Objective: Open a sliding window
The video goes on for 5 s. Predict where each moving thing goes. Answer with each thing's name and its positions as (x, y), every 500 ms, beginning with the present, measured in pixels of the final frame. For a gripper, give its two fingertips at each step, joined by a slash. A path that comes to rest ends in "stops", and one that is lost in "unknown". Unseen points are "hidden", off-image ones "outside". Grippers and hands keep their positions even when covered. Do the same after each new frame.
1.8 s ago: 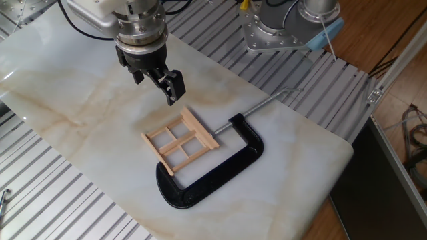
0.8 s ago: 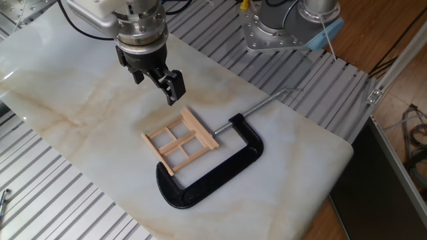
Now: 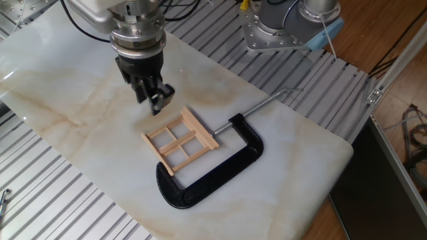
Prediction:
gripper: (150, 107)/(150, 107) (146, 112)/(146, 112) (152, 109)/(152, 108) (160, 106)/(160, 106) (165, 113)/(165, 112) (172, 120)/(172, 120) (175, 121)/(175, 121) (174, 120)/(174, 120) (173, 119)/(173, 118) (176, 112)/(176, 111) (185, 105)/(185, 105)

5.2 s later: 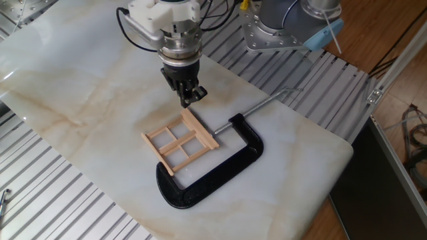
gripper: (187, 105)/(187, 105) (192, 116)/(192, 116) (191, 129)/(191, 129) (193, 140)/(193, 140) (195, 146)/(195, 146) (194, 147)/(194, 147) (192, 147)/(192, 147) (191, 148)/(191, 147) (190, 149)/(189, 149) stops

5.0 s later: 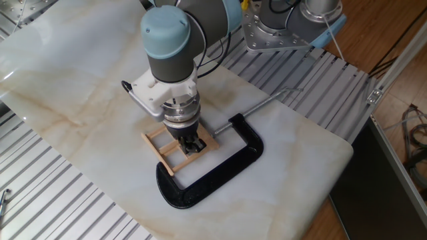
gripper: (188, 151)/(188, 151) (187, 152)/(187, 152) (186, 152)/(186, 152) (186, 155)/(186, 155) (185, 156)/(185, 155) (188, 150)/(188, 150) (181, 144)/(181, 144) (173, 139)/(173, 139) (170, 136)/(169, 136) stops

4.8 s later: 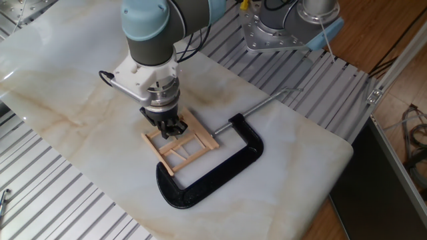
gripper: (167, 136)/(167, 136) (168, 135)/(168, 135) (169, 135)/(169, 135) (170, 134)/(170, 134) (173, 134)/(172, 134) (174, 133)/(174, 133) (177, 133)/(177, 133) (179, 132)/(179, 132) stops

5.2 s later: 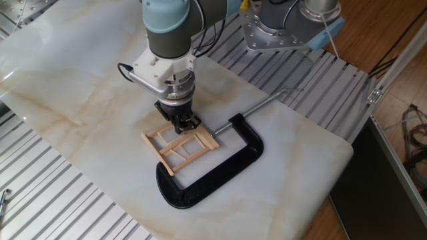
gripper: (180, 131)/(180, 131) (177, 133)/(177, 133) (176, 134)/(176, 133) (177, 134)/(177, 134) (179, 132)/(179, 132) (181, 131)/(181, 131) (183, 129)/(183, 129) (186, 128)/(186, 128) (188, 127)/(188, 126) (186, 126)/(186, 126) (182, 125)/(181, 125)

